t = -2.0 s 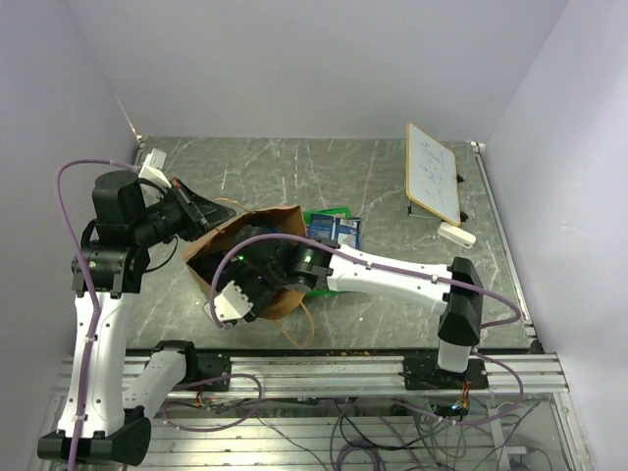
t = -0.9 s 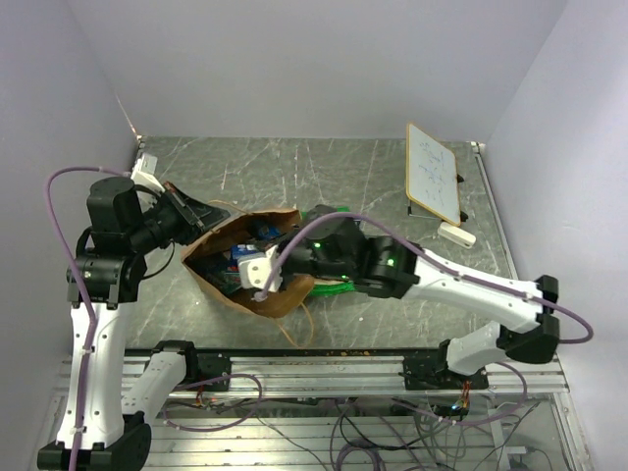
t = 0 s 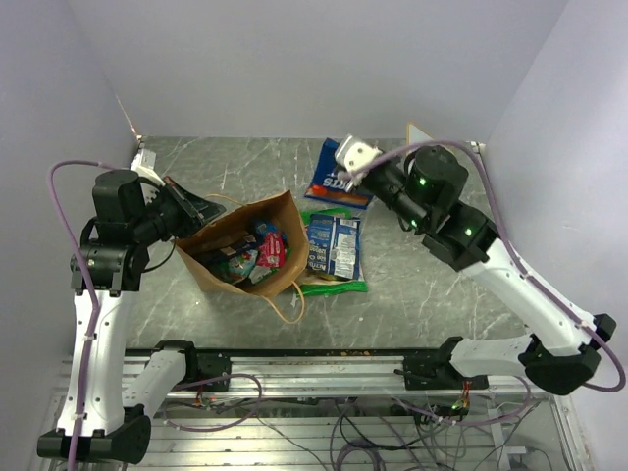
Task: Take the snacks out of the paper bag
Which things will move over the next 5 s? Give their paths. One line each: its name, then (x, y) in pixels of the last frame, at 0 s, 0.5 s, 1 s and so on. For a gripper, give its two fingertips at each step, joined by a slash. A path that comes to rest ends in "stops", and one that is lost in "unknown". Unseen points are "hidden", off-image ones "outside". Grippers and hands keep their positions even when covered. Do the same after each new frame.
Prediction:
brown paper bag: (243, 246) (242, 244) (243, 246) (245, 250) (246, 251) (242, 246) (234, 252) (234, 258) (239, 268) stops
blue and red Burts crisp packet: (338, 176) (343, 212) (329, 241) (329, 258) (328, 265) stops
teal candy packet: (239, 266) (238, 265) (239, 267) (240, 269) (241, 270) (246, 268) (236, 270) (229, 276) (231, 284) stops
small red snack packet: (271, 250) (270, 249) (271, 250) (272, 252) (274, 252) (274, 252) (258, 251) (253, 253) (257, 257) stops
dark green snack packet: (265, 267) (265, 266) (265, 267) (266, 268) (267, 269) (268, 269) (255, 269) (250, 271) (255, 276) stops
robot's left gripper: (223, 207)/(223, 207) (223, 206)/(223, 206) (224, 208)/(224, 208) (224, 195)/(224, 195) (223, 184)/(223, 184) (214, 164)/(214, 164) (215, 158)/(215, 158) (234, 210)/(234, 210) (236, 210)/(236, 210) (239, 217)/(239, 217) (237, 220)/(237, 220)
robot's right gripper: (345, 146)/(346, 144) (344, 184)/(344, 182) (332, 205)/(332, 203) (326, 267)/(326, 266) (321, 291)/(319, 269) (321, 286)/(330, 255) (318, 260)/(329, 227) (308, 275)/(310, 241) (290, 329)/(280, 299) (272, 326)/(262, 297) (266, 293)/(258, 265)

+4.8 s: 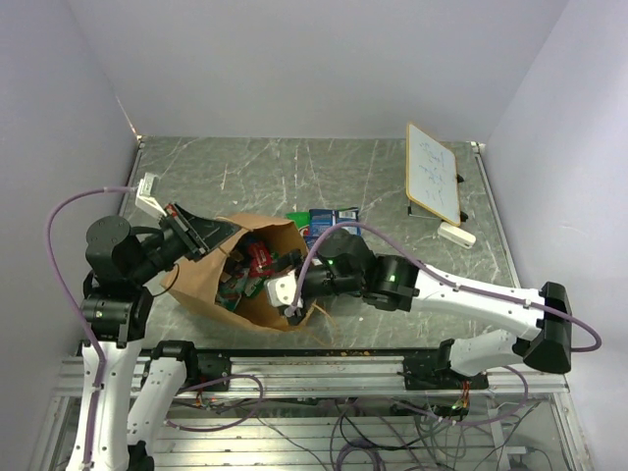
brown paper bag: (241, 272) (241, 270) (241, 270) (239, 266) (226, 248) (225, 244) (234, 251) (239, 255) (241, 257) (244, 266) (245, 270)
blue Burts salt and vinegar packet: (235, 258) (234, 256) hidden hidden hidden hidden hidden hidden hidden (232, 279) (232, 279)
teal candy packet: (233, 287) (233, 287) hidden hidden hidden (222, 267) hidden hidden hidden (230, 279) (229, 284)
robot's left gripper: (238, 224)/(238, 224) (238, 217)/(238, 217) (238, 214)/(238, 214) (236, 214)/(236, 214) (220, 171)/(220, 171) (222, 180)/(222, 180) (224, 219)/(224, 219) (224, 216)/(224, 216) (222, 226)/(222, 226) (220, 234)/(220, 234) (223, 237)/(223, 237)
robot's right gripper: (270, 301)/(262, 270) (261, 284)/(251, 261) (254, 270)/(246, 250) (240, 264)/(236, 253) (229, 241)/(229, 240) (233, 230)/(233, 229) (248, 243)/(248, 242) (260, 256)/(260, 250) (255, 292)/(251, 280) (235, 316)/(229, 300) (252, 282)/(249, 265)

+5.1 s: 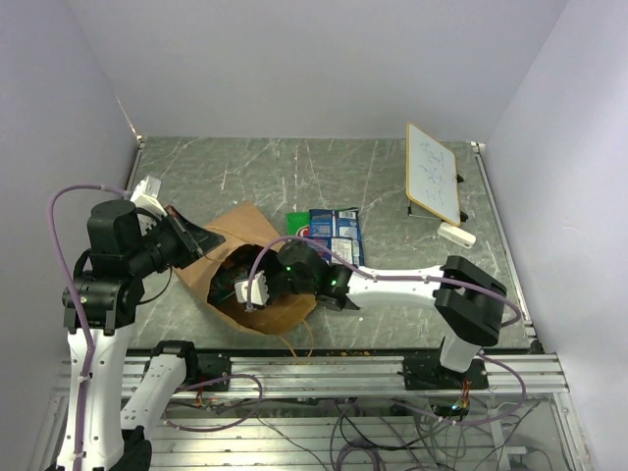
blue Burts salt and vinegar packet: (232, 279) hidden hidden hidden (235, 287) (248, 279) (288, 212) (312, 194) (317, 233) (325, 249) (326, 250)
teal candy packet: (229, 285) hidden hidden hidden (230, 272) (230, 272) (228, 275) stops
robot's left gripper: (223, 237)/(223, 237) (227, 237)/(227, 237) (226, 233)/(226, 233) (222, 229)/(222, 229) (218, 228)/(218, 228) (215, 224)/(215, 224) (211, 227)/(211, 227) (211, 227)/(211, 227) (213, 223)/(213, 223) (214, 223)/(214, 223) (216, 227)/(216, 227)
robot's right gripper: (250, 281)/(246, 263) (230, 277)/(226, 257) (219, 265)/(217, 251) (233, 262)/(233, 261) (254, 274)/(253, 273) (279, 270)/(279, 268) (307, 202)/(308, 200) (337, 202)/(339, 201) (323, 229)/(324, 229) (339, 245)/(339, 245) (341, 230)/(358, 232)

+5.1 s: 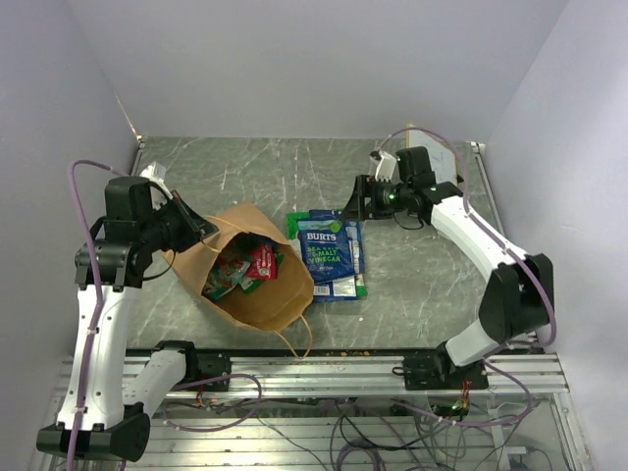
teal candy packet: (227, 277) (227, 277) (227, 277) (227, 277) hidden hidden hidden hidden (245, 282) (251, 286) (245, 287)
small red snack packet: (261, 262) (261, 262) (261, 262) (261, 262) hidden hidden hidden hidden (259, 290) (261, 294) (256, 296)
robot's left gripper: (217, 227)/(217, 227) (215, 226)/(215, 226) (214, 227)/(214, 227) (215, 230)/(215, 230) (218, 237)/(218, 237) (218, 241)/(218, 241) (216, 241)/(216, 241) (213, 238)/(213, 238) (211, 237)/(211, 237) (212, 239)/(212, 239) (217, 241)/(217, 241)
robot's right gripper: (339, 218)/(357, 217) (301, 274)/(301, 243) (267, 309)/(253, 285) (252, 298)/(242, 278) (244, 289)/(236, 265) (235, 284)/(227, 261) (231, 278)/(229, 272) (237, 275)/(237, 274) (254, 278)/(253, 276) (268, 300)/(264, 292) (263, 308)/(252, 289)

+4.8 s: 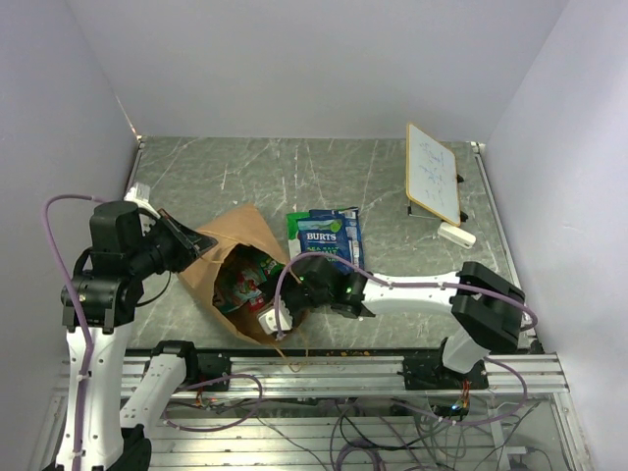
teal candy packet: (245, 287) hidden hidden hidden hidden (248, 274) (254, 262) (286, 204) (306, 214) (318, 232) (320, 233)
robot's right gripper: (267, 307)/(257, 289) (247, 300)/(235, 280) (243, 296)/(231, 277) (231, 283)/(230, 281) (242, 273)/(241, 272) (255, 269)/(255, 268) (267, 260)/(266, 259) (310, 179)/(311, 178) (318, 206)/(318, 204) (321, 232)/(322, 230) (329, 251)/(329, 250)

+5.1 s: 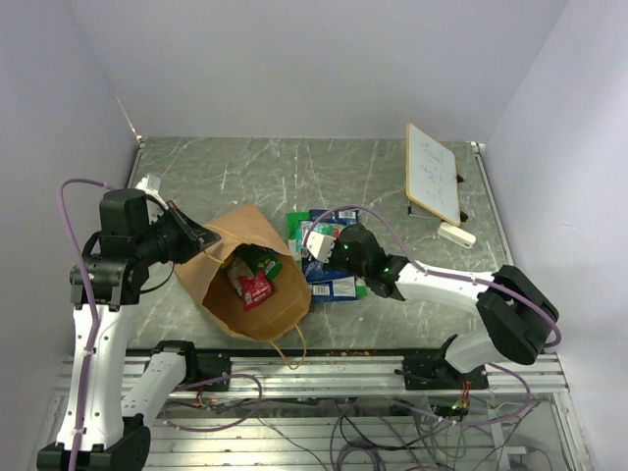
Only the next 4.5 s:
small red snack packet: (255, 289) (255, 289) (255, 289) (255, 289) (254, 289) (249, 286) (248, 278) (286, 252) (313, 237) (317, 257)
robot's right gripper: (330, 247)/(330, 246) (327, 247)/(329, 240) (314, 262)/(317, 239) (273, 333)/(259, 315) (271, 312)/(258, 298) (256, 294)/(254, 293) (256, 284)/(255, 283) (302, 262)/(302, 260) (328, 250)/(329, 249) (328, 270)/(328, 269)

